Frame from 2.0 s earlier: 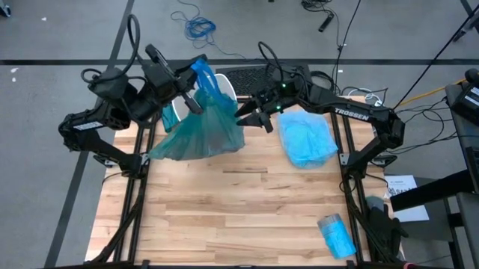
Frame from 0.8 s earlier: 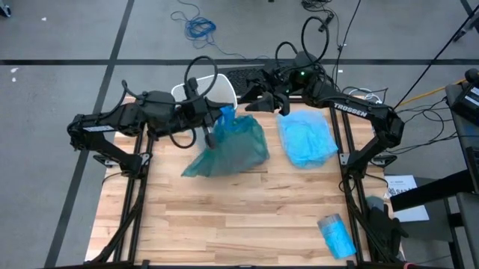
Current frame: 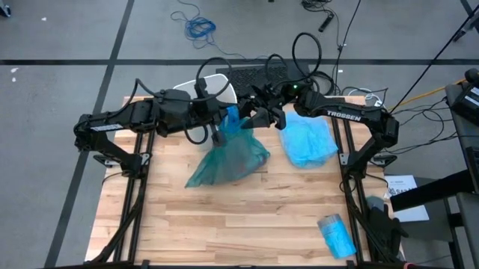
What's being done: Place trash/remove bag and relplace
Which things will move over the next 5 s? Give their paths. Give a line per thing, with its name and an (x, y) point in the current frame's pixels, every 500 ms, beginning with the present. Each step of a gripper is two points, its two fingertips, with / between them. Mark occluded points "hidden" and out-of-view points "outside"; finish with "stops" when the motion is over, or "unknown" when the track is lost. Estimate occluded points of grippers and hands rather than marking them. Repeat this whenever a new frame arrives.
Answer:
green trash bag with blue drawstrings: (233, 154) (233, 152) (233, 151) (234, 149) (234, 150) (234, 150) (235, 149) (240, 140) (240, 145) stops
robot's left gripper: (239, 105)/(239, 105) (243, 109)/(243, 109) (243, 114)/(243, 114) (246, 114)/(246, 114) (248, 111)/(248, 111) (246, 107)/(248, 113) (245, 106)/(247, 112) (240, 103)/(243, 108) stops
robot's right gripper: (241, 126)/(232, 121) (239, 126)/(230, 122) (237, 118)/(229, 114) (238, 125)/(231, 121) (240, 126)/(232, 123) (246, 124)/(234, 121) (248, 122)/(237, 119) (260, 109)/(247, 105) (251, 110)/(241, 107) (257, 92)/(248, 89) (256, 98)/(248, 96)

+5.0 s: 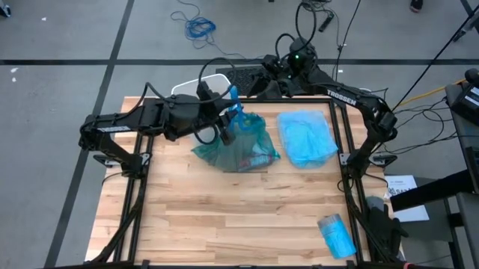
green trash bag with blue drawstrings: (240, 145) (240, 146) (239, 146) (239, 147) (238, 148) (238, 148) (238, 149) (238, 149) (238, 149) (242, 146) (250, 145)
robot's left gripper: (240, 101)/(243, 107) (242, 107)/(245, 111) (242, 108)/(245, 113) (241, 111)/(245, 116) (238, 113)/(241, 117) (238, 112)/(241, 117) (240, 115)/(243, 120) (237, 109)/(240, 114) (235, 117)/(238, 122) (229, 128)/(232, 133) (242, 135)/(245, 140)
robot's right gripper: (256, 98)/(248, 96) (255, 100)/(246, 97) (247, 106)/(239, 102) (243, 117)/(234, 114) (250, 124)/(241, 122) (246, 138)/(236, 136) (238, 129)/(229, 126) (244, 145)/(235, 143) (240, 136)/(240, 136) (244, 126)/(244, 126) (249, 120)/(249, 120)

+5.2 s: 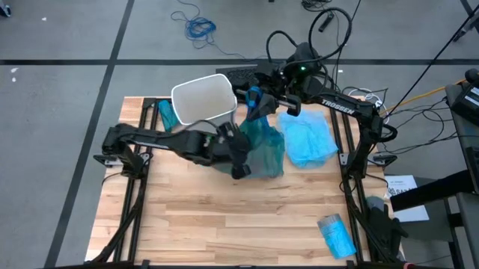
green trash bag with blue drawstrings: (254, 146) (272, 142) (259, 145) (245, 149) (245, 144) (252, 137) (247, 139) (243, 143) (243, 152) (237, 156) (231, 167)
robot's left gripper: (247, 143)/(249, 148) (260, 163)/(262, 167) (261, 165)/(263, 169) (248, 147)/(250, 152) (226, 138)/(228, 143) (215, 128)/(218, 134) (214, 126)/(217, 132) (214, 122)/(217, 128) (201, 107)/(205, 114) (196, 105)/(199, 112) (197, 108)/(200, 115)
robot's right gripper: (250, 119)/(250, 119) (252, 116)/(252, 116) (256, 115)/(256, 115) (255, 103)/(255, 103) (250, 106)/(250, 106) (248, 107)/(248, 107) (248, 105)/(248, 105) (248, 108)/(248, 108) (230, 130)/(230, 130) (212, 138)/(212, 138) (222, 166)/(222, 166)

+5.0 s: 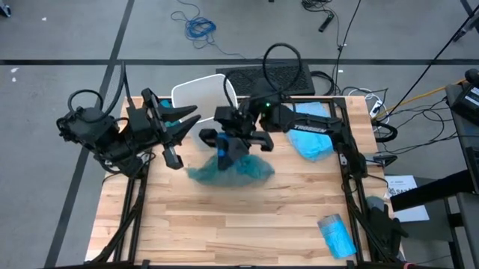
green trash bag with blue drawstrings: (231, 167) (226, 205) (228, 203) (228, 202) (228, 200) (228, 200) (227, 194) (227, 182) stops
robot's left gripper: (197, 108)/(200, 115) (200, 112)/(203, 120) (202, 118)/(205, 125) (203, 119)/(205, 127) (204, 126)/(206, 133) (207, 139)/(210, 145) (203, 137)/(207, 142) (216, 144)/(218, 149) (217, 137)/(221, 142) (219, 130)/(228, 145) (234, 142)/(240, 161)
robot's right gripper: (222, 166)/(222, 166) (220, 177)/(220, 177) (205, 168)/(204, 168) (211, 159)/(206, 155) (212, 147)/(208, 141) (214, 146)/(212, 143) (218, 143)/(218, 143) (219, 143)/(219, 143) (219, 142)/(219, 142) (219, 138)/(219, 138) (219, 134)/(219, 134)

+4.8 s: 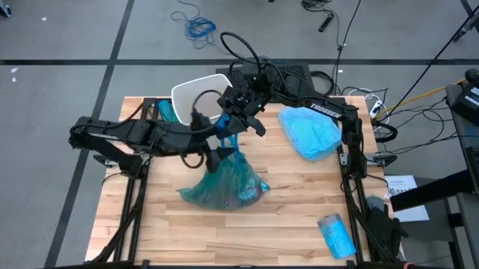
green trash bag with blue drawstrings: (227, 182) (227, 182) (227, 181) (227, 180) (226, 179) (225, 175) (216, 175) (187, 168) (176, 184) (169, 201) (166, 212)
robot's left gripper: (227, 131)/(237, 149) (234, 140)/(239, 160) (240, 126)/(251, 144) (243, 130)/(244, 130) (232, 128)/(232, 128) (227, 128)/(227, 128) (204, 137)/(204, 137) (175, 141)/(175, 141) (148, 179)/(148, 179) (115, 204)/(115, 204) (131, 199)/(131, 199)
robot's right gripper: (219, 137)/(219, 137) (222, 136)/(222, 136) (219, 139)/(219, 139) (220, 140)/(220, 140) (235, 134)/(230, 132) (242, 122)/(237, 115) (245, 107)/(241, 101) (245, 103)/(241, 97) stops

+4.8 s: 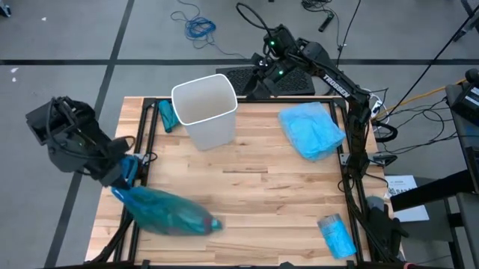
robot's left gripper: (133, 190)/(133, 190) (123, 205)/(123, 205) (137, 191)/(138, 191) (130, 188)/(133, 190) (132, 193)/(134, 195) (131, 195)/(133, 196) (129, 184)/(131, 183) (126, 181)/(128, 179) (119, 164)/(120, 160) (141, 99)/(142, 101) (177, 121)/(177, 121)
robot's right gripper: (245, 100)/(242, 95) (245, 100)/(242, 95) (245, 100)/(242, 95) (241, 105)/(238, 99) (240, 107)/(237, 101) (239, 106)/(238, 100) (241, 108)/(239, 102) (241, 107)/(240, 101) (241, 107)/(240, 100) (238, 103)/(238, 95) (233, 94)/(233, 89)

